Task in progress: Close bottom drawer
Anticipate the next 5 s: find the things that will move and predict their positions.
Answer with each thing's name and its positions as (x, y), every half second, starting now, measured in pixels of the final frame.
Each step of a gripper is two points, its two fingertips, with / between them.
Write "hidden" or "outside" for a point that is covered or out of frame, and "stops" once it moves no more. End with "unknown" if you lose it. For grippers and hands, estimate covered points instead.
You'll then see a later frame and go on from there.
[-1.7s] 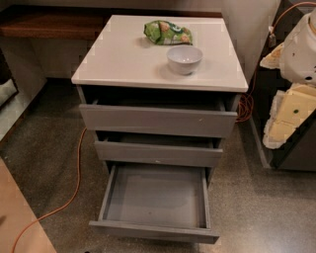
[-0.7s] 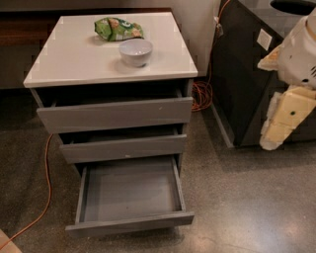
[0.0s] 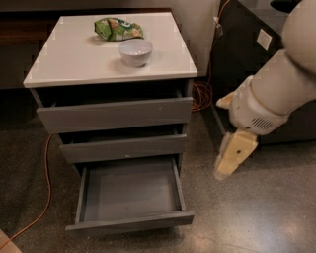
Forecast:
robot gripper with yellow fingers: (217, 104)/(218, 177) (198, 125)/(197, 196) (179, 150)/(181, 218) (167, 168)/(168, 234) (163, 176)/(167, 238) (163, 180)/(170, 236) (163, 184)/(173, 234) (166, 190)/(177, 235) (168, 196)/(181, 237) (165, 204)/(178, 243) (164, 212)/(175, 242)

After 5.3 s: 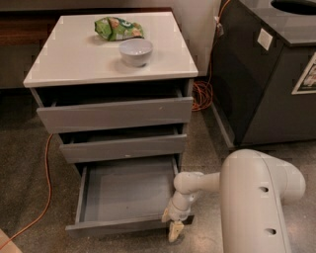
gray bottom drawer: (130, 193) (130, 193) (130, 193) (130, 193) (130, 191) (130, 189) (129, 185) (129, 182) (129, 177) (129, 174) (129, 174)
robot gripper with yellow fingers: (163, 221)/(171, 241) (162, 228)/(166, 234) (160, 230)/(162, 232) (158, 231)/(160, 233) (156, 230)/(158, 232) (155, 228)/(157, 230) (154, 224)/(156, 226) (153, 218)/(155, 220) (152, 213)/(154, 215) (152, 210)/(154, 212) (154, 210)/(155, 212)

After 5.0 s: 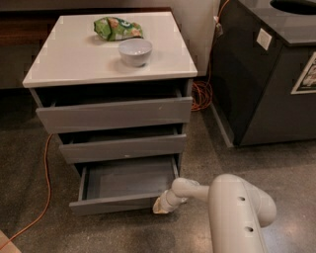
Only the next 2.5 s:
gray bottom drawer: (129, 174) (129, 171) (129, 168) (129, 165) (128, 161) (128, 158)
robot gripper with yellow fingers: (154, 210)/(155, 212) (153, 204)/(154, 206) (152, 199)/(154, 201) (151, 195)/(152, 197) (149, 188)/(151, 191) (149, 184)/(150, 187)

